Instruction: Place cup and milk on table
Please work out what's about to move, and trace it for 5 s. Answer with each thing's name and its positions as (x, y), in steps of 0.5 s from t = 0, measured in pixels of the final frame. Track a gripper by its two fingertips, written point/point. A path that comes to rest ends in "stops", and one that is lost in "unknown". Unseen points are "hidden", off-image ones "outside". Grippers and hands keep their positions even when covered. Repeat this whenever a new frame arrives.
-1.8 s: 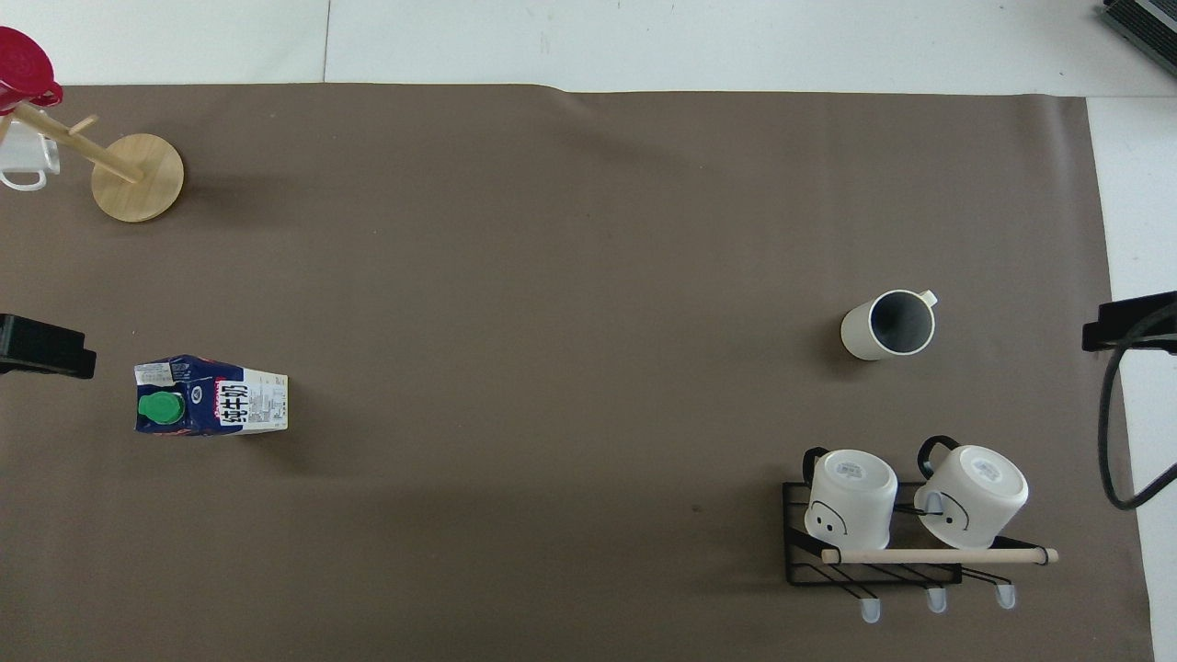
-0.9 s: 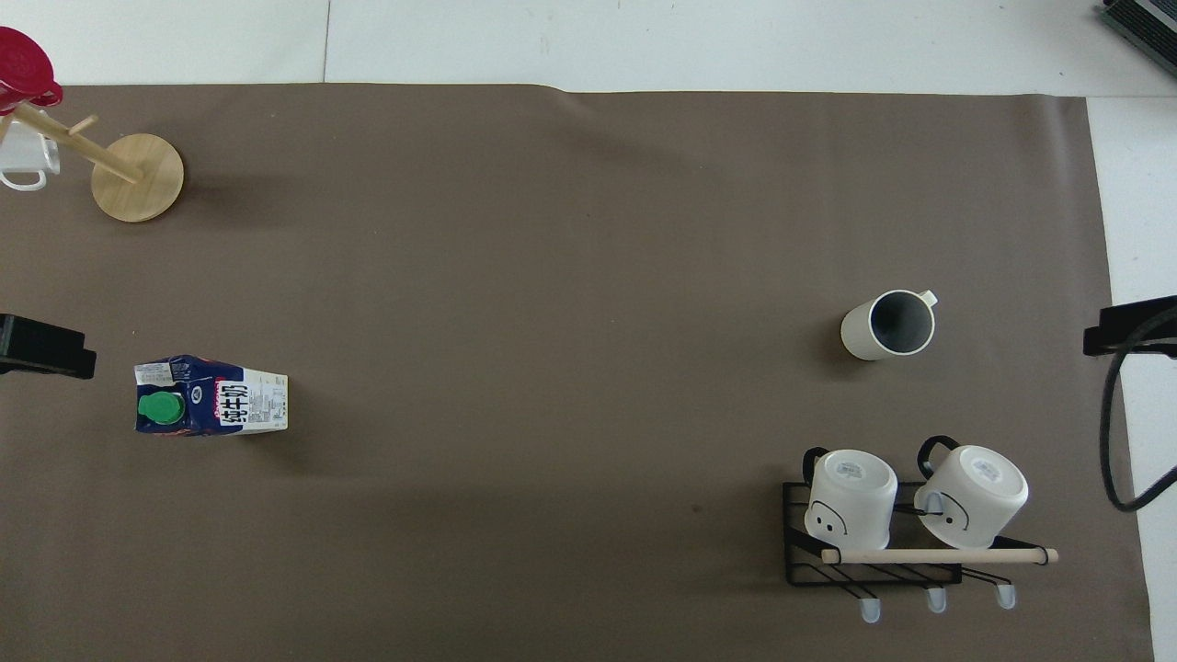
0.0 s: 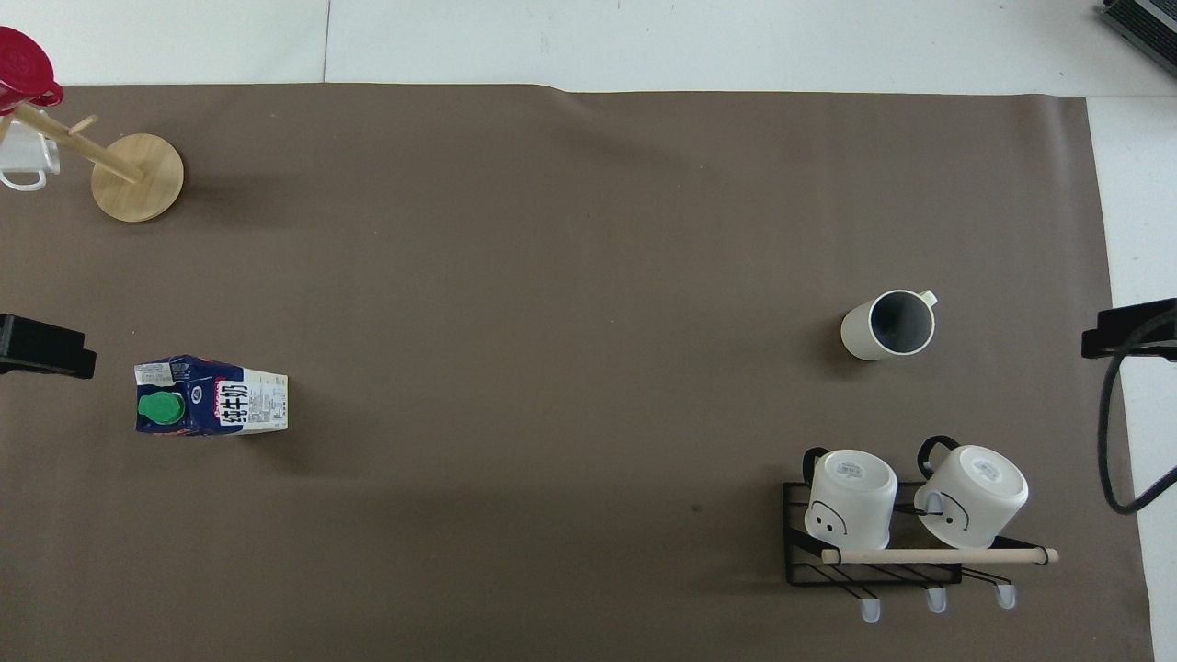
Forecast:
white mug with dark interior: (888, 326) (888, 326) (888, 326) (888, 326) (888, 326) (888, 326) (888, 326) (887, 322) (885, 298) (863, 291) (763, 327)
robot's right gripper: outside/(1093, 344) outside/(1093, 345) outside/(1086, 349) (1158, 360)/(1053, 346) (986, 301)/(904, 296) (921, 305)/(852, 300) (908, 322)/(842, 316) (877, 324)/(845, 321) (863, 291)/(860, 290) (846, 273)/(843, 272) (742, 310)/(739, 309)

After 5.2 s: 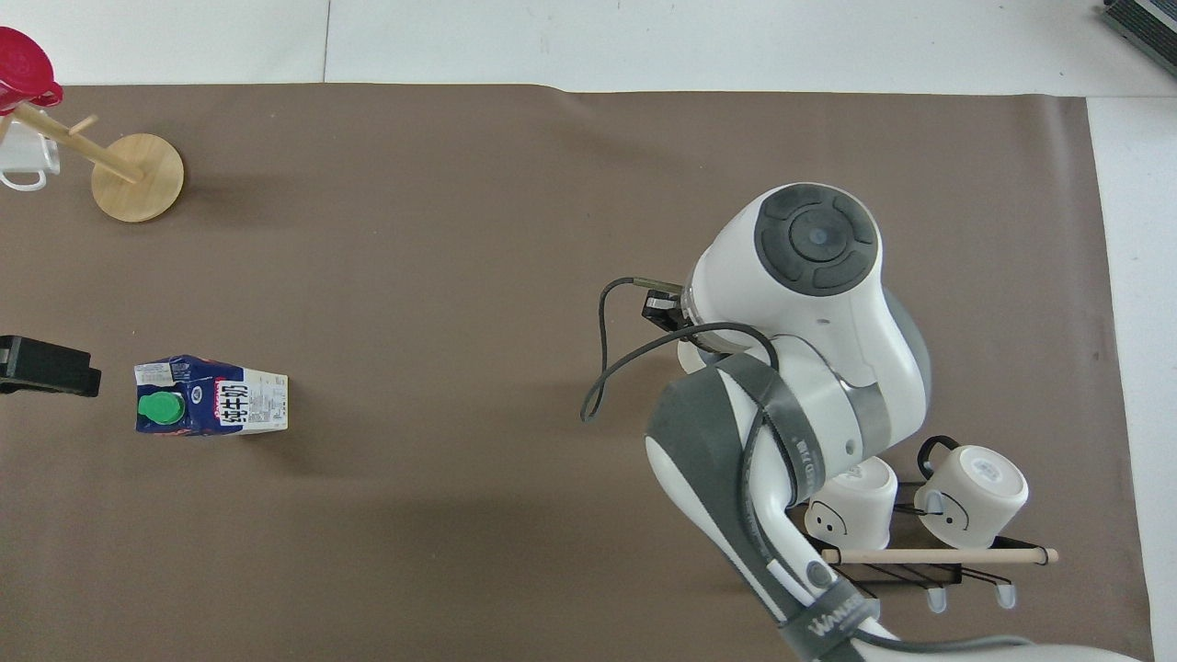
white mug with dark interior: (717, 344) (675, 371) hidden hidden hidden hidden (616, 414) stops
blue milk carton with green cap: (212, 397) (212, 397) (212, 397) (212, 397) (212, 397) (211, 395) (210, 390) (255, 389) (373, 409) (449, 412) (497, 410)
robot's left gripper: (88, 384)/outside (148, 385)/(50, 384) (172, 395)/(83, 394) (218, 398)/(137, 395) (229, 396)/(150, 393) (218, 395)/(162, 394) (209, 388)/(165, 387) (257, 386)/(219, 388) (379, 406)/(342, 409) (449, 404)/(413, 409) (501, 407)/(468, 411)
robot's right gripper: (694, 334)/(691, 333) (618, 370)/(615, 369) (589, 393)/(586, 392) (589, 407)/(586, 406) (598, 409)/(585, 407) (622, 403)/(555, 392) (708, 377)/(628, 360) (839, 361)/(754, 349) (975, 361)/(886, 350) (1066, 356)/(977, 344) (1127, 324)/(1029, 310)

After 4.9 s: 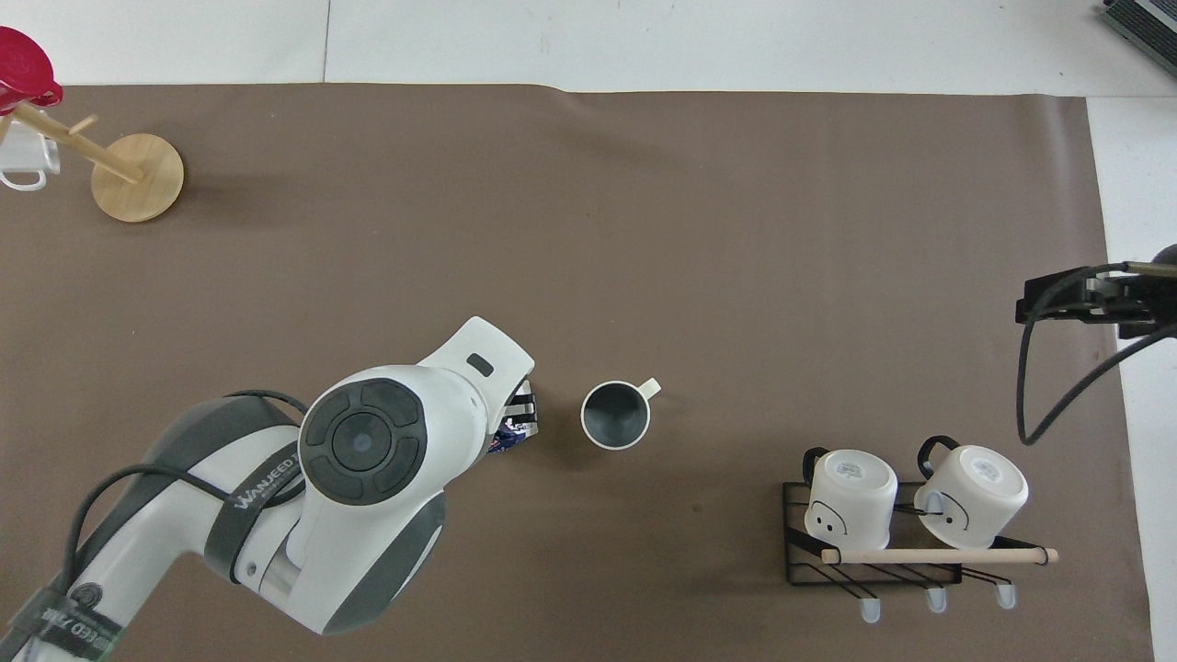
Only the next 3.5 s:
robot's left gripper: (498, 406)/(466, 410) (502, 406)/(467, 411) (519, 405)/(447, 414) (516, 404)/(436, 414) (453, 379)/(364, 387) (255, 334)/(156, 330) (153, 329)/(48, 321) (138, 342)/(34, 334)
robot's right gripper: (1120, 325)/(1023, 312) outside/(1079, 325) outside/(1112, 343) outside/(1087, 340) stops

